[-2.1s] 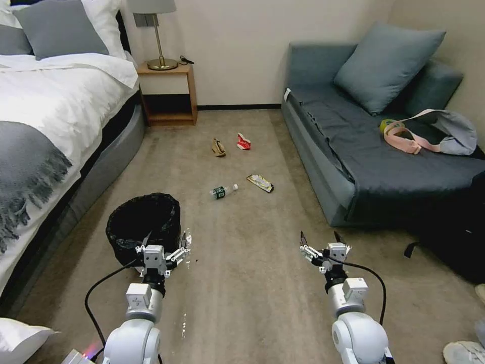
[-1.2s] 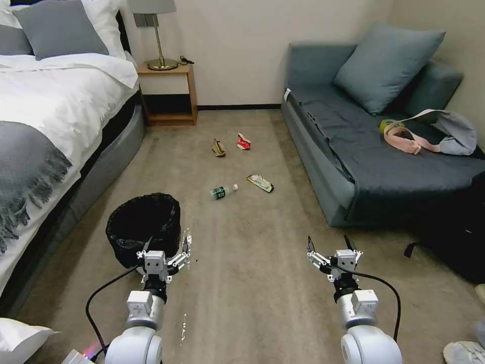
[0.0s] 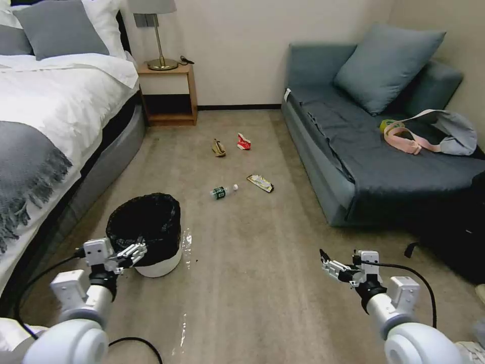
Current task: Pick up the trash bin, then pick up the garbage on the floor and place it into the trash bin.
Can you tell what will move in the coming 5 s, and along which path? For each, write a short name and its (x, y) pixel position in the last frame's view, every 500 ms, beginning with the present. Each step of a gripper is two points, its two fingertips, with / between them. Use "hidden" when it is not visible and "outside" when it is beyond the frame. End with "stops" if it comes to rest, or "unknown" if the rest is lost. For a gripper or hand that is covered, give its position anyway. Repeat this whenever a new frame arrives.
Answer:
white trash bin with black liner: (145, 234) (145, 234) (145, 234) (145, 234) (145, 234) (145, 234) (145, 234) (145, 234) (142, 232) (128, 229) (115, 228)
robot's left gripper: (104, 243)/(143, 236) (90, 244)/(130, 235) (76, 232)/(115, 220) (61, 240)/(98, 226) (65, 229)/(99, 216) (81, 223)/(111, 212) (95, 229)/(124, 219) (102, 228)/(120, 223) (107, 230)/(110, 229) (92, 229)/(94, 228) (70, 214)/(72, 214)
robot's right gripper: (356, 254)/(322, 252) (349, 259)/(316, 260) (350, 259)/(317, 260) (343, 260)/(310, 261) (340, 259)/(308, 261) (337, 260)/(305, 261) (333, 260)/(302, 262) (328, 258)/(297, 260) (326, 259)/(295, 261) (324, 260)/(293, 262) (318, 255)/(289, 256)

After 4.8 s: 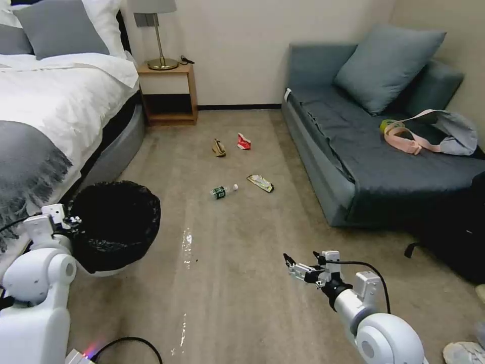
white trash bin with black liner: (114, 227) (117, 230) (121, 232) (125, 235) (126, 238) (126, 242) (126, 243) (125, 242) (124, 242) stops
clear plastic bottle with green label: (223, 192) (223, 192) (223, 193) (222, 195) (222, 200) (222, 207) (221, 218) (220, 231) (218, 249) (216, 272) (214, 297)
yellow and silver snack wrapper: (260, 183) (260, 183) (260, 184) (261, 185) (261, 190) (262, 197) (264, 206) (264, 218) (265, 234) (267, 254) (270, 275)
crumpled brown paper wrapper: (218, 148) (218, 148) (218, 149) (218, 150) (218, 153) (218, 157) (217, 164) (216, 172) (214, 182) (213, 195) (211, 208)
robot's left gripper: (71, 216)/(73, 216) (72, 215)/(74, 215) (82, 216)/(84, 216) (85, 221)/(87, 221) (85, 226)/(87, 226) (86, 227)/(88, 227) (86, 228)/(88, 228) (85, 227)/(87, 227) (85, 228)/(87, 228) (81, 228)/(83, 228) (84, 231)/(86, 231)
robot's right gripper: (315, 255)/(286, 256) (320, 253)/(291, 253) (318, 251)/(290, 251) (315, 253)/(287, 253) (313, 252)/(286, 253) (311, 254)/(284, 255) (309, 256)/(283, 257) (309, 257)/(282, 258) (308, 258)/(282, 260) (306, 261)/(280, 262) (302, 263)/(276, 266)

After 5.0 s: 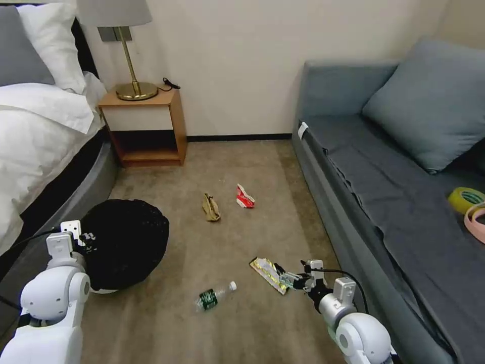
white trash bin with black liner: (122, 245) (130, 245) (136, 247) (135, 249) (128, 250) (126, 253) (127, 256) (128, 256) (128, 256) (130, 256) (135, 251)
clear plastic bottle with green label: (214, 297) (213, 305) (212, 312) (212, 312) (212, 312) (212, 312) (212, 312) (210, 309) (213, 297) (217, 268) (201, 219)
yellow and silver snack wrapper: (270, 275) (271, 282) (271, 288) stops
robot's left gripper: (84, 231)/(86, 231) (89, 232)/(90, 232) (100, 235)/(101, 234) (99, 233)/(101, 233) (89, 234)/(91, 234) (90, 239)/(92, 238) (90, 242)/(92, 242) (91, 241)/(93, 241) (92, 242)/(93, 242) (94, 243)/(95, 243) (99, 237)/(100, 237)
robot's right gripper: (302, 263)/(276, 266) (294, 259)/(269, 264) (286, 252)/(265, 267) (261, 253)/(249, 275) (226, 270)/(222, 298) (226, 290)/(224, 320) (220, 296)/(219, 325) (221, 298)/(220, 314) (224, 296)/(223, 300) (229, 271)/(228, 275) (215, 215)/(213, 219)

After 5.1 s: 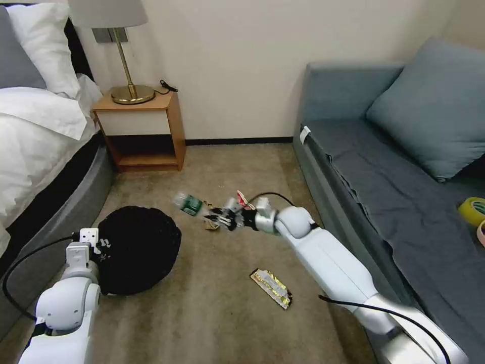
clear plastic bottle with green label: (196, 209) (153, 202) (135, 224) (141, 256) (136, 259) (137, 258) (137, 260) (139, 261) (141, 262) stops
robot's right gripper: (207, 212)/(205, 216) (162, 208)/(159, 212) (153, 231)/(147, 238) (172, 227)/(157, 247) (227, 220)/(212, 241) (287, 260)/(278, 282) (280, 268)/(270, 289) (277, 273)/(266, 293) (279, 276)/(268, 296) (276, 279)/(268, 296) (273, 283)/(268, 294)

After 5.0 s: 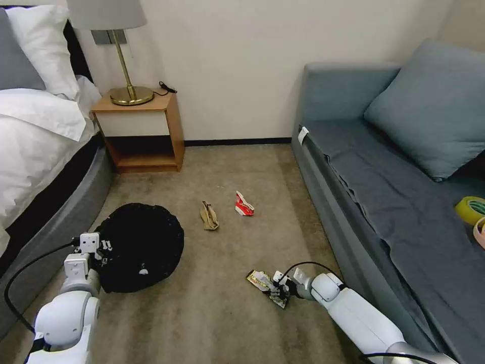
white trash bin with black liner: (139, 248) (138, 248) (139, 246) (147, 241) (149, 237) (148, 237) (141, 238) (130, 239) (122, 241) (117, 247) (116, 250)
clear plastic bottle with green label: (142, 259) (140, 259) (142, 257) (150, 252) (152, 249) (151, 249) hidden hidden hidden hidden hidden
yellow and silver snack wrapper: (268, 288) (274, 281) (274, 270) (220, 225) (169, 208) (158, 224) (150, 233) (144, 237) (138, 241) (133, 246) (132, 249)
crumpled brown paper wrapper: (210, 216) (210, 216) (210, 216) (210, 216) (210, 216) (210, 216) (210, 216) (210, 216) (210, 216) (210, 218) (209, 230)
robot's left gripper: (103, 234)/(104, 234) (102, 234)/(104, 233) (105, 233)/(106, 233) (113, 227)/(115, 227) (117, 221)/(118, 221) (114, 223)/(116, 223) (105, 227)/(107, 227) (103, 228)/(105, 228) (85, 228)/(87, 228) (77, 235)/(79, 235) (76, 239)/(78, 239)
robot's right gripper: (273, 283)/(268, 294) (274, 276)/(273, 278) (272, 266)/(272, 267) (222, 215)/(222, 216) (152, 205)/(151, 205) (159, 225)/(153, 231) (174, 217)/(157, 235) (182, 212)/(160, 232) (221, 203)/(199, 216) (249, 221)/(228, 230) (249, 227)/(228, 236)

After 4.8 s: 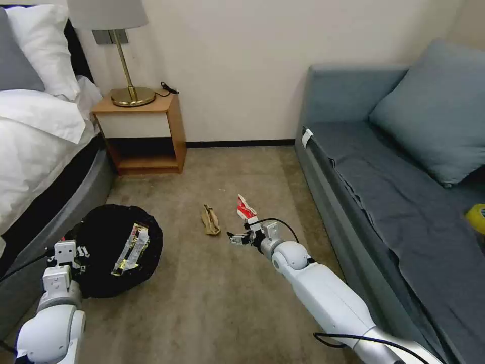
white trash bin with black liner: (115, 250) (117, 250) (121, 249) (123, 250) (125, 248) (127, 247) (128, 246) (129, 247) stops
yellow and silver snack wrapper: (131, 249) (133, 249) (137, 249) (139, 250) (142, 248) (144, 246) (144, 245) (145, 246) (147, 247) stops
crumpled brown paper wrapper: (210, 221) (208, 244) (205, 275) (204, 288) (203, 293) (203, 293) (203, 293) (203, 293) (204, 293) (205, 283) (207, 271)
robot's left gripper: (75, 239)/(77, 239) (79, 239)/(81, 238) (83, 238)/(85, 238) (84, 239)/(86, 238) (89, 237)/(91, 237) (90, 235)/(92, 235) (91, 236)/(93, 235) (93, 235)/(95, 235) stops
robot's right gripper: (249, 225)/(228, 234) (250, 227)/(229, 236) (237, 229)/(218, 243) (207, 250)/(191, 273) (206, 263)/(192, 286) (209, 272)/(195, 295) (209, 276)/(196, 299) (210, 281)/(199, 300) (207, 287)/(202, 295) (204, 289)/(204, 290) (210, 256)/(210, 256)

